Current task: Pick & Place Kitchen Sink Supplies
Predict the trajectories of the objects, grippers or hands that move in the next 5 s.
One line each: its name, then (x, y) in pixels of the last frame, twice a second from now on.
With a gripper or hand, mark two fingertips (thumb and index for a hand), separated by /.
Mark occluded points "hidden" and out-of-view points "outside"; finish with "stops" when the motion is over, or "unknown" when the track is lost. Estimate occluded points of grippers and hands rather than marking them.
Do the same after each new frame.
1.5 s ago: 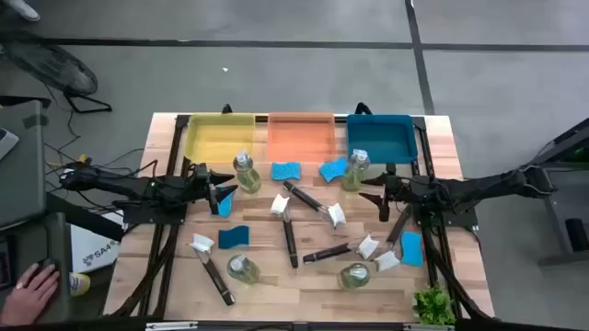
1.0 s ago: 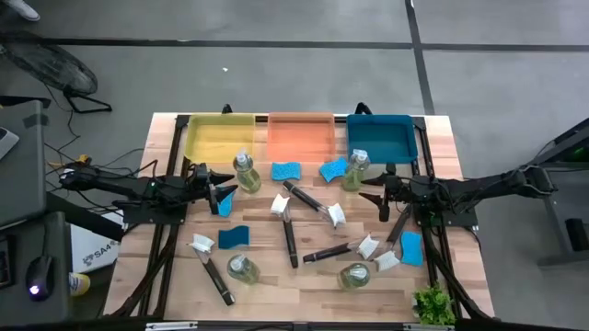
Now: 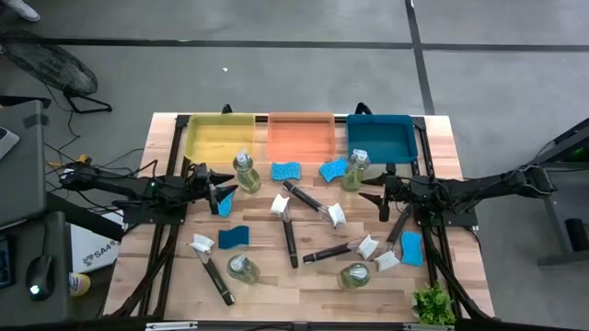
robot's right gripper: (358, 193)/(360, 183) (358, 193)/(360, 183) (358, 193)/(360, 183) (358, 192)/(360, 182) (358, 193)/(360, 185) (360, 197)/(363, 189) (362, 192)/(366, 180) (368, 176)/(375, 166) (361, 178)/(371, 161) (355, 175)/(365, 156) (347, 169)/(358, 151)

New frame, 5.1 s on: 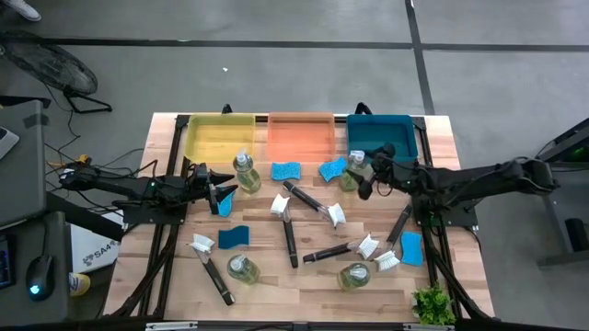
clear soap pump bottle: (352, 172) (352, 172) (352, 172) (352, 172) (354, 170) (358, 155) (340, 138) (322, 114) stops
robot's right gripper: (345, 170)/(356, 152) (345, 166)/(354, 152) (345, 167)/(355, 153) (346, 168)/(355, 154) (349, 165)/(358, 151) (351, 148)/(362, 134) (331, 130)/(344, 116) (312, 108)/(326, 97) (311, 100)/(326, 91) stops

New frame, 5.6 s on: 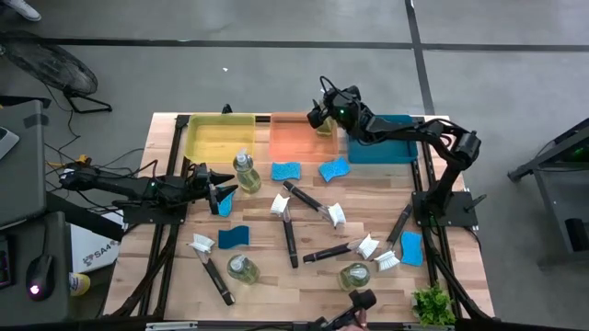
clear soap pump bottle: (353, 277) (353, 277) (353, 277) (353, 277) (353, 277) (353, 277) (353, 277) (353, 276) (351, 271) (342, 236) (329, 183)
robot's right gripper: (313, 100)/(329, 91) (318, 103)/(335, 92) (322, 133)/(336, 117) (359, 196)/(364, 173) (381, 260)/(373, 237) (372, 284)/(359, 261) (356, 293)/(344, 267) (354, 290)/(345, 269) (351, 286)/(343, 265) (334, 262)/(331, 240) (317, 185)/(327, 168)

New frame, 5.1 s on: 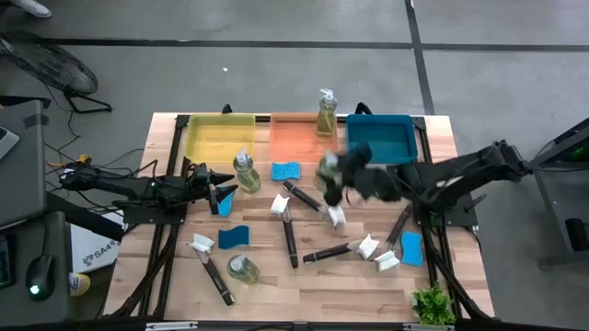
clear soap pump bottle: (327, 172) (327, 133) (327, 128) (327, 129) (328, 131) stops
robot's right gripper: (318, 168)/(329, 153) (322, 123)/(338, 117) (322, 114)/(338, 112) (321, 116)/(337, 115) (323, 117)/(339, 116) (321, 120)/(337, 119) (318, 122)/(335, 120) (316, 125)/(333, 119) (319, 124)/(336, 118) (315, 126)/(332, 119) (317, 125)/(338, 115)

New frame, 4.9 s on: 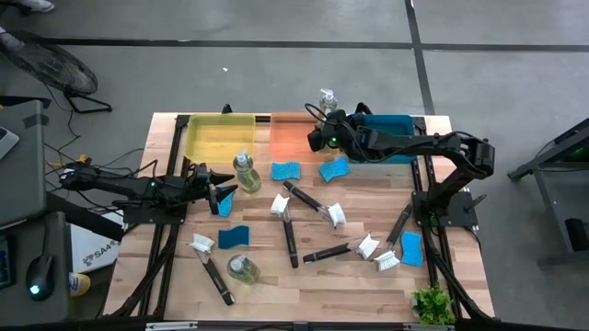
black-handled dish brush: (316, 204) (316, 204) (316, 204) (316, 204) (316, 204) (316, 204) (317, 202) (319, 201) (333, 198) (355, 195) (377, 181)
robot's right gripper: (316, 125)/(337, 117) (324, 121)/(346, 112) (330, 139)/(350, 125) (325, 188)/(332, 167) (319, 211)/(327, 192) (308, 210)/(316, 192) (310, 210)/(317, 194) (318, 209)/(323, 199) (322, 211)/(325, 205) (341, 207)/(343, 201) (383, 188)/(388, 183)

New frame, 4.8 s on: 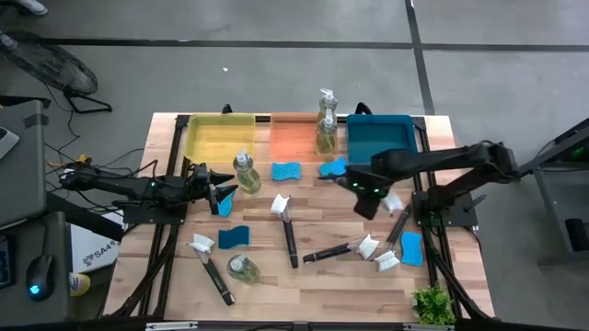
black-handled dish brush: (368, 193) (388, 164) (388, 142) (385, 132) (380, 138) stops
hand on the right: outside outside outside (399, 325)/(394, 314) (397, 325)/(396, 316) (396, 329)/(406, 325) outside outside outside outside outside
robot's right gripper: (370, 200)/(373, 194) (390, 172)/(396, 167) (393, 152)/(396, 146) (391, 138)/(391, 131) (391, 139)/(392, 132) (394, 145)/(404, 137) (388, 175)/(401, 170) (385, 196)/(400, 195) (388, 223)/(403, 223) (389, 229)/(403, 231) (385, 232)/(399, 235)

